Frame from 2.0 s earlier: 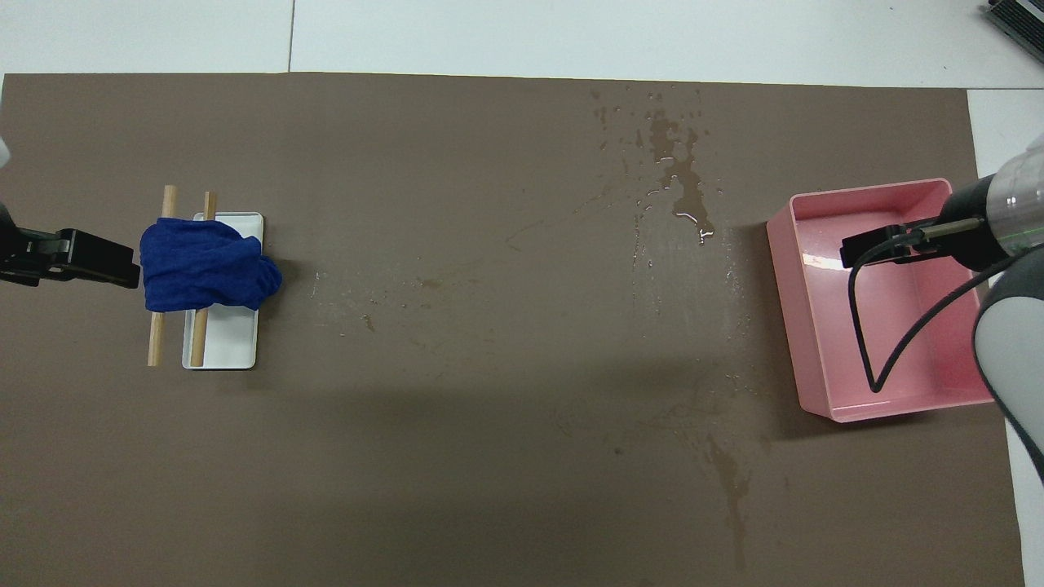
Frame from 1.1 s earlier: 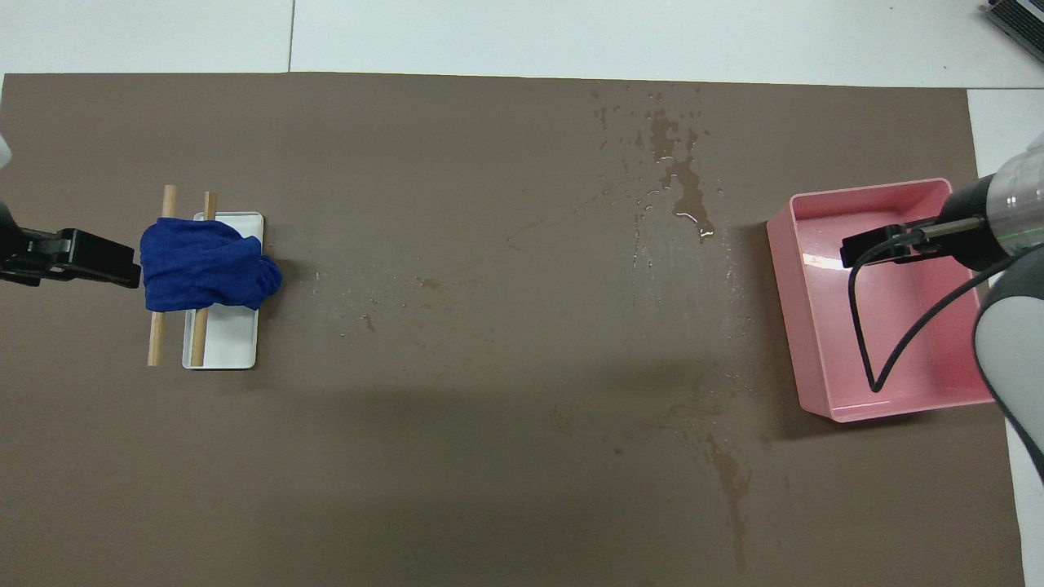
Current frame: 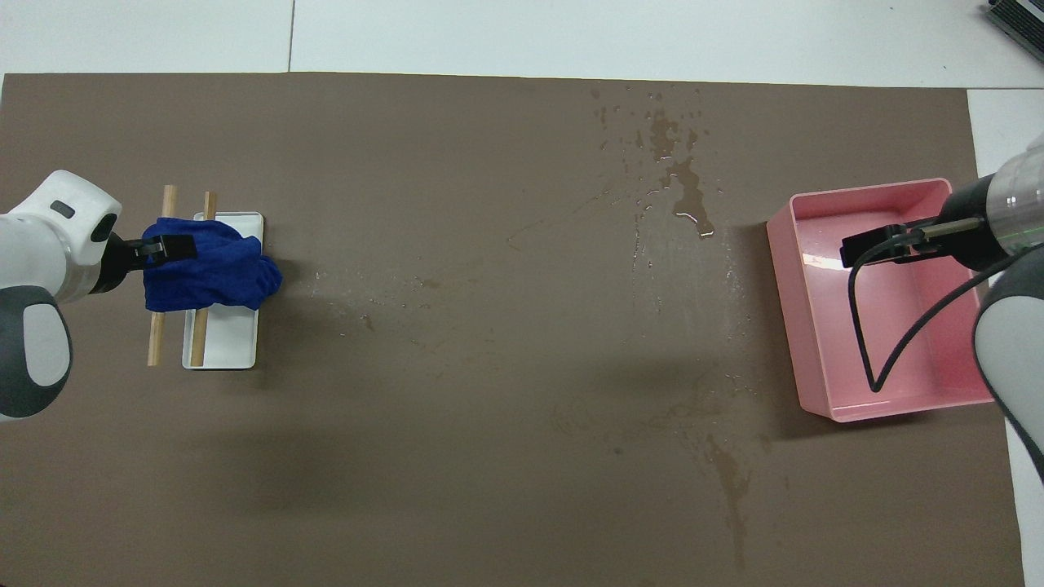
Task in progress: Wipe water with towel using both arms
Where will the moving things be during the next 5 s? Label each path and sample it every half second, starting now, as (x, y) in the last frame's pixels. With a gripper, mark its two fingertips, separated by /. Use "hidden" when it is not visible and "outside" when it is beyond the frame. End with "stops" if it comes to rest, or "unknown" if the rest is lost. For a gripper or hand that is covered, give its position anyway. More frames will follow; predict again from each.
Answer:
blue towel: (206, 264) (207, 263) (196, 253) (211, 216) (326, 223) (451, 227) (507, 238) (539, 267) (540, 276) (538, 283) (552, 320)
robot's left gripper: (186, 248)/(124, 262) (166, 251)/(146, 256) (151, 237)/(141, 241) (167, 176)/(164, 188) (291, 189)/(292, 204) (406, 194)/(409, 209) (485, 219)/(488, 233) (521, 247)/(525, 261) (518, 254)/(521, 268) (517, 255)/(522, 277) (454, 212)/(460, 299)
robot's right gripper: (930, 247)/(846, 257) (930, 247)/(846, 257) (953, 251)/(869, 260) (878, 247)/(805, 231) (738, 241)/(695, 179) (602, 251)/(590, 166) (551, 279)/(552, 192) (508, 304)/(506, 222) (500, 282)/(498, 252) (499, 287)/(498, 275) (516, 340)/(510, 330)

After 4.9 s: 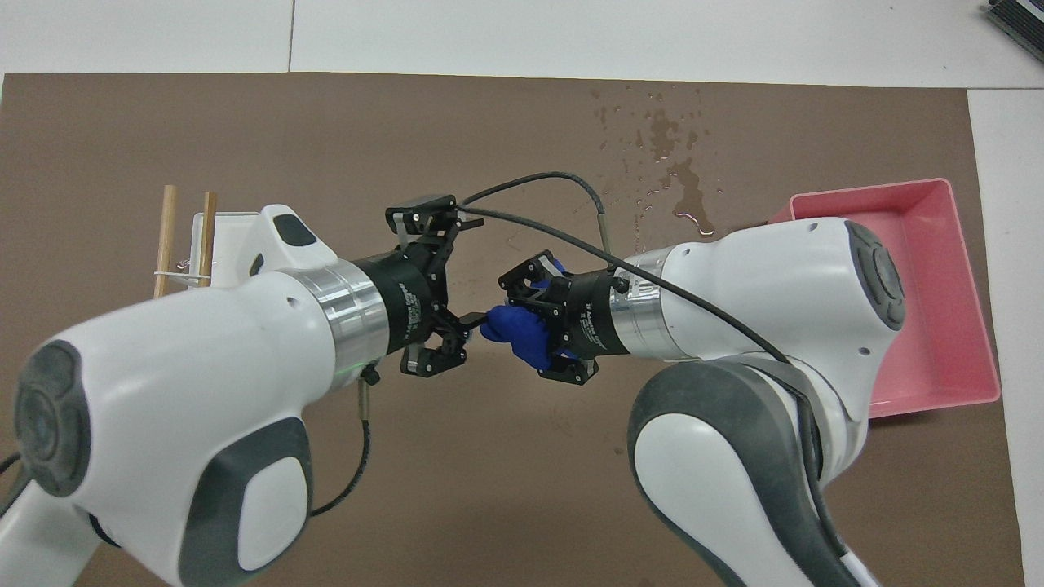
blue towel: (535, 323) (686, 301) (697, 242) (691, 196) (675, 156) (675, 143) (673, 138) (676, 145) (687, 173) (701, 219) (696, 244)
robot's left gripper: (476, 223)/(484, 307) (306, 173)/(284, 251) (226, 219)/(157, 250) (178, 261)/(91, 259) (174, 261)/(88, 258) (176, 261)/(90, 259) (167, 260)/(81, 259) (175, 261)/(89, 258) (179, 261)/(93, 258) (166, 266)/(77, 264) (158, 282)/(66, 280)
robot's right gripper: (506, 330)/(501, 319) (668, 325)/(659, 322) (679, 263)/(670, 263) (703, 182)/(694, 184) (665, 169)/(657, 171) (668, 168)/(660, 170) (666, 162)/(658, 164) (671, 179)/(663, 180) (686, 233)/(682, 234) (707, 272)/(704, 273) (693, 284)/(689, 284)

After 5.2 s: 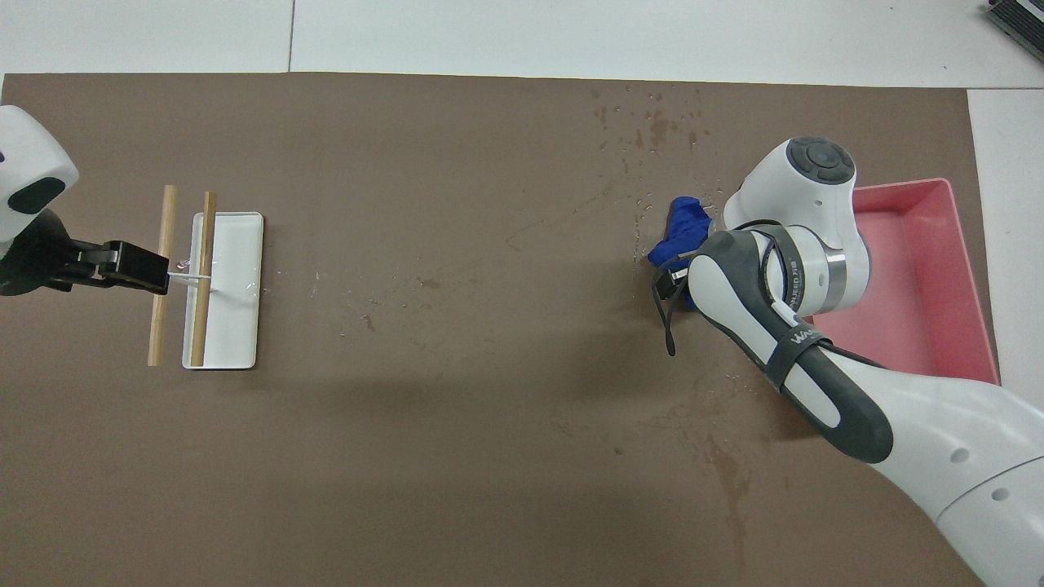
blue towel: (688, 245) (698, 204) (703, 203) (706, 251) (763, 283) (866, 278) (922, 232) (882, 261) (856, 284) stops
robot's right gripper: (688, 292)/(685, 293) (701, 241)/(697, 243) (714, 236)/(711, 238) (692, 296)/(689, 297) (720, 345)/(717, 345) (861, 323)/(857, 324) (938, 259)/(933, 262) (963, 247)/(917, 274) outside/(1005, 278) outside/(951, 311) (1007, 303)/(912, 315)

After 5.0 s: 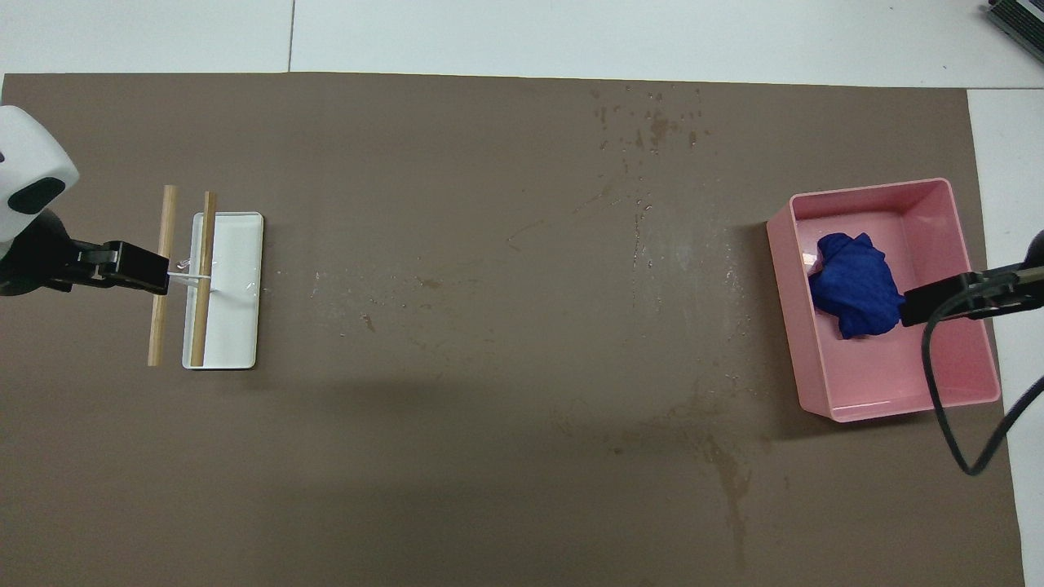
robot's right gripper: (1003, 303)/(909, 315) (977, 308)/(880, 322) (972, 307)/(875, 322) (999, 276)/(903, 286) (976, 263)/(882, 275) (968, 272)/(875, 285) (979, 283)/(886, 294) (979, 288)/(887, 298) (976, 302)/(884, 313) (982, 302)/(890, 312) (993, 275)/(900, 282)

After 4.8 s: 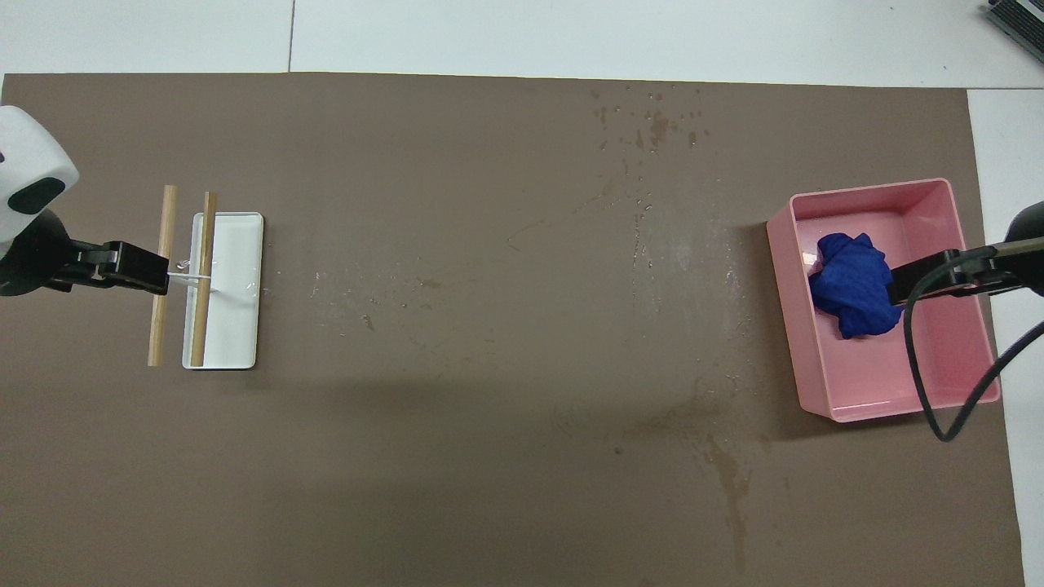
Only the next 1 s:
robot's right gripper: (987, 285)/(894, 294) (1007, 266)/(914, 271) (1008, 265)/(915, 271)

